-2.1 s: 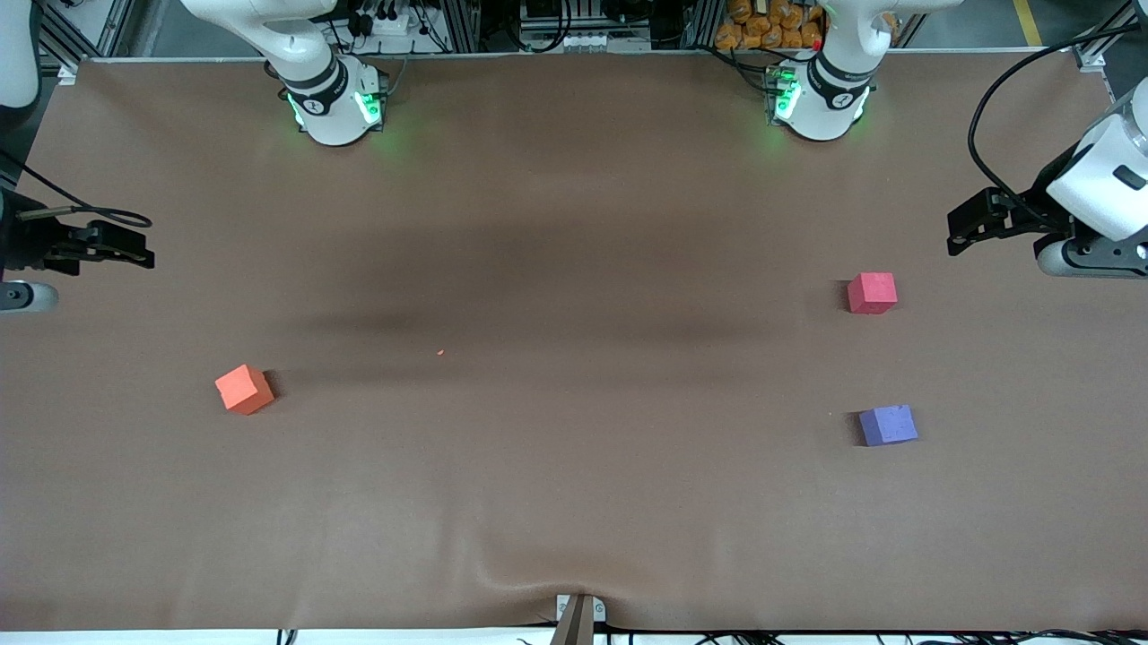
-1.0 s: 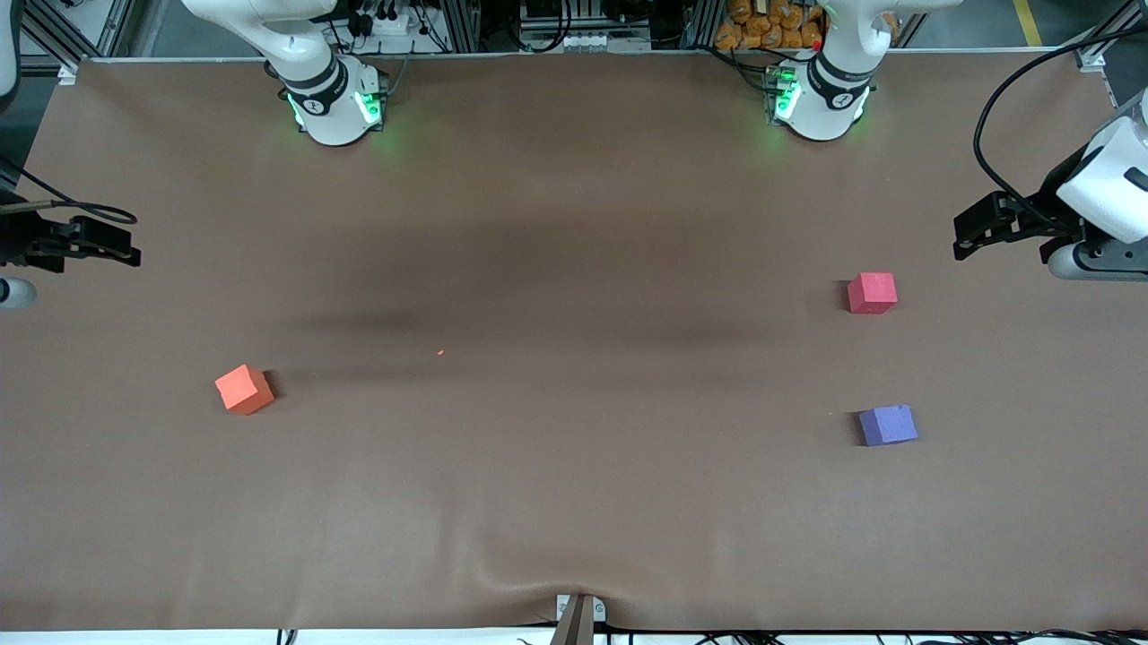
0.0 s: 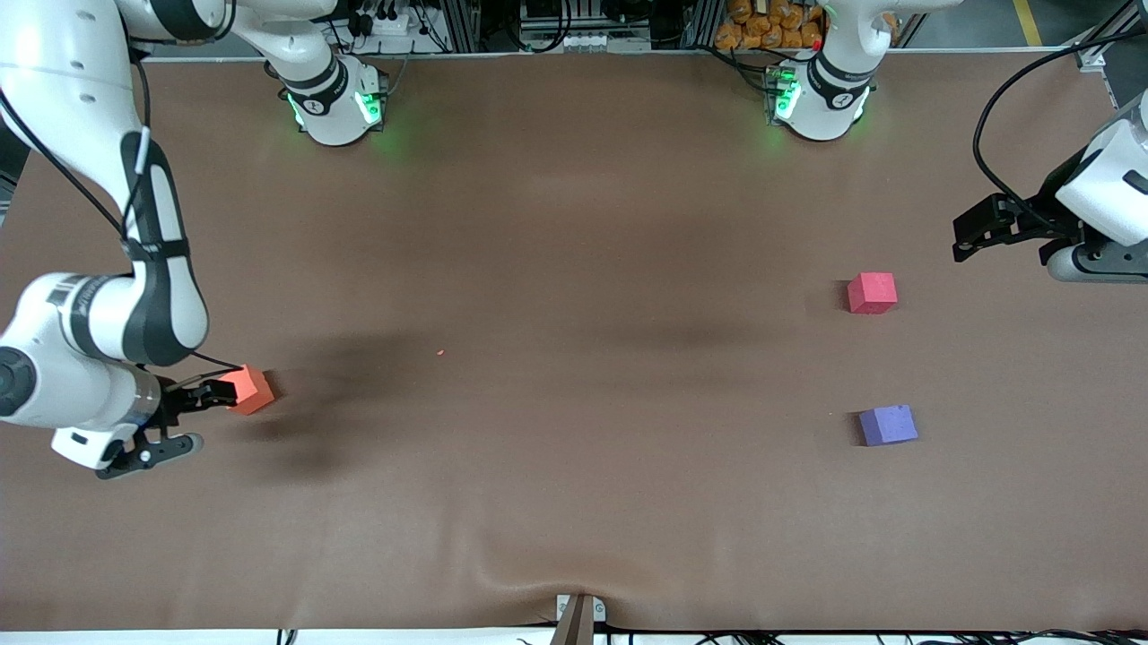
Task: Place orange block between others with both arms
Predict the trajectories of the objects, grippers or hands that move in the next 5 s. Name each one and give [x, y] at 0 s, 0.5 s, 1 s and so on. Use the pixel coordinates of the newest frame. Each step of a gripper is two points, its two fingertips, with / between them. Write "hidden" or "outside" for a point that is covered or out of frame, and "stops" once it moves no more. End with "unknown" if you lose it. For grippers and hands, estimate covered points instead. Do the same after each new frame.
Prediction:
orange block: [244, 389] [244, 389] [244, 389] [274, 396] [312, 405] [350, 414] [467, 373] [517, 350] [549, 333] [558, 328] [558, 328]
robot's left gripper: [958, 256]/[1037, 258] [958, 256]/[1037, 258] [958, 256]/[1037, 258] [958, 256]/[1037, 258] [958, 256]/[1038, 258] [959, 256]/[1038, 258] [959, 256]/[1038, 258] [959, 256]/[1038, 258] [946, 279]/[1021, 281] [831, 348]/[900, 359] [649, 320]/[708, 328]
robot's right gripper: [176, 420]/[230, 402] [198, 424]/[246, 400] [211, 420]/[255, 394] [222, 408]/[262, 384] [232, 412]/[257, 397] [338, 423]/[361, 407] [465, 376]/[490, 367] [534, 328]/[560, 320] [544, 332]/[583, 324] [512, 344]/[559, 339] [357, 311]/[412, 312]

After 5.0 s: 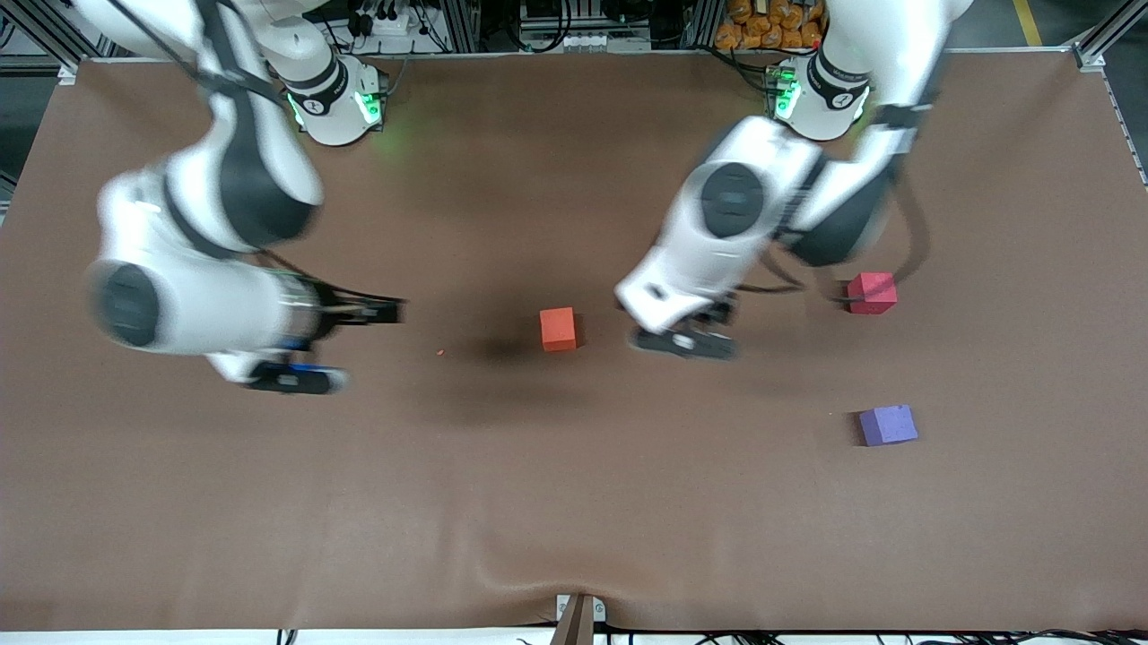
orange block: [558, 328] [558, 328] [558, 328] [571, 342] hidden [808, 381] [867, 369] [869, 360] stops
robot's left gripper: [636, 314]/[694, 321] [534, 311]/[583, 309] [536, 329]/[582, 326] [548, 330]/[575, 329] [667, 377]/[697, 371] [806, 363]/[836, 360] [856, 367]/[884, 364] [850, 354]/[876, 351] [863, 353]/[889, 351] [858, 352]/[885, 351] [867, 355]/[918, 354]
robot's right gripper: [341, 309]/[396, 311] [194, 253]/[261, 249] [80, 255]/[152, 248] [67, 262]/[138, 254] [66, 278]/[142, 269] [58, 309]/[134, 302] [52, 310]/[128, 304] [54, 304]/[129, 298] [47, 302]/[122, 297] [46, 301]/[122, 296] [24, 294]/[94, 292]

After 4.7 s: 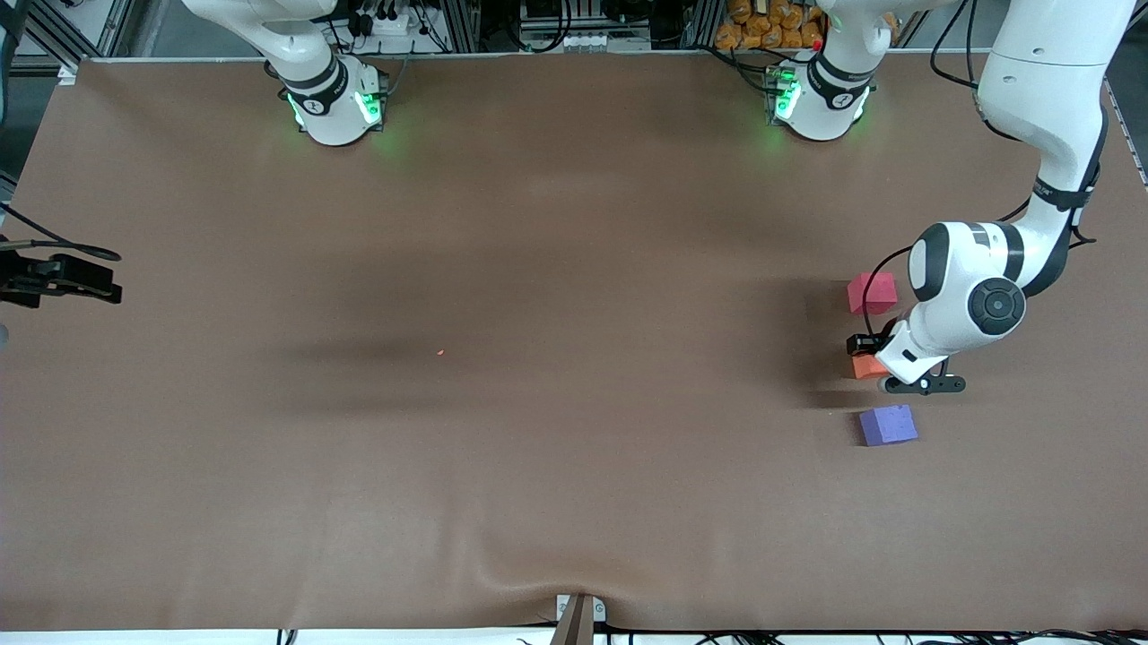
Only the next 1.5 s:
robot's left gripper: [855, 352]/[887, 351] [885, 351]/[942, 350] [905, 297]/[977, 301] [939, 210]/[1019, 217]

